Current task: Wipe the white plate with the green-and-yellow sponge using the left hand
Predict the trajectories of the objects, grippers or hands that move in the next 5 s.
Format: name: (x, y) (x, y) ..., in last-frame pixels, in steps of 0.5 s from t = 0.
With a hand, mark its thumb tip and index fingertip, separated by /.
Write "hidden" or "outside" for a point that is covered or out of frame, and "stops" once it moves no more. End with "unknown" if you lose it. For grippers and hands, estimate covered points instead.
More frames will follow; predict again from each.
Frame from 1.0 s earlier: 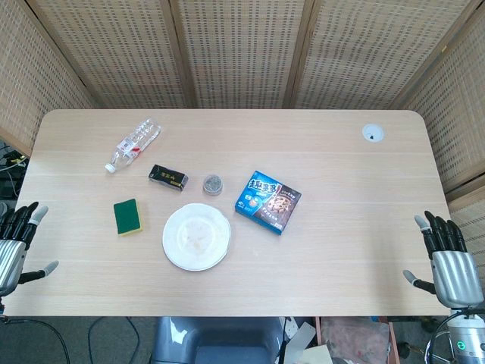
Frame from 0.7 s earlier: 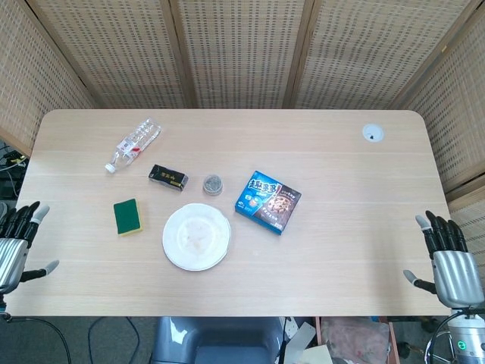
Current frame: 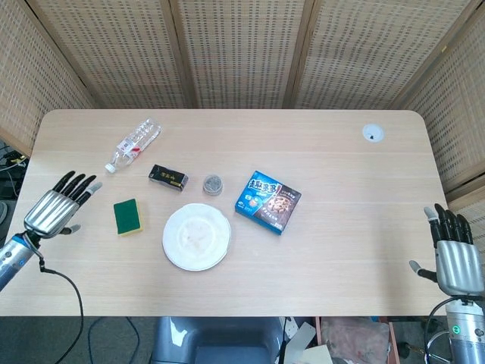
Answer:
green-and-yellow sponge: (128, 217) (128, 217) (129, 217) (143, 221) (176, 231) (193, 237) (195, 236) (197, 229) (197, 227) (196, 227) (193, 233)
left robot hand: (80, 226)/(102, 183) (111, 225)/(138, 198) (123, 227)/(143, 206) (136, 230)/(157, 212) (169, 237)/(191, 224) (189, 243)/(210, 233) (192, 243)/(213, 233) (195, 237)/(216, 228) (198, 235)/(218, 229) (197, 235)/(217, 229) (195, 241)/(214, 238)
right robot hand: (411, 262)/(425, 207) (415, 258)/(430, 206) (416, 258)/(432, 206) (415, 259)/(431, 206) (417, 259)/(433, 206) (420, 260)/(437, 208) stops

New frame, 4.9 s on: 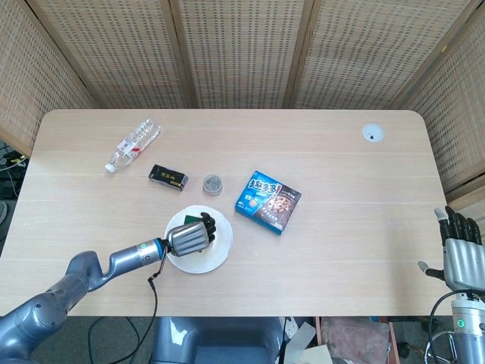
green-and-yellow sponge: (192, 233) (197, 235) (201, 239) (201, 241) (196, 234) (192, 234) (194, 232) (199, 239) (196, 237) (192, 244) (185, 233)
left robot hand: (194, 241)/(214, 237) (199, 243)/(219, 240) (202, 248)/(222, 246) (202, 249)/(222, 249) (198, 242)/(217, 238) (195, 241)/(214, 239) (197, 240)/(216, 237) (201, 246)/(221, 244) (199, 245)/(218, 243) (194, 252)/(213, 251) (187, 241)/(205, 238)

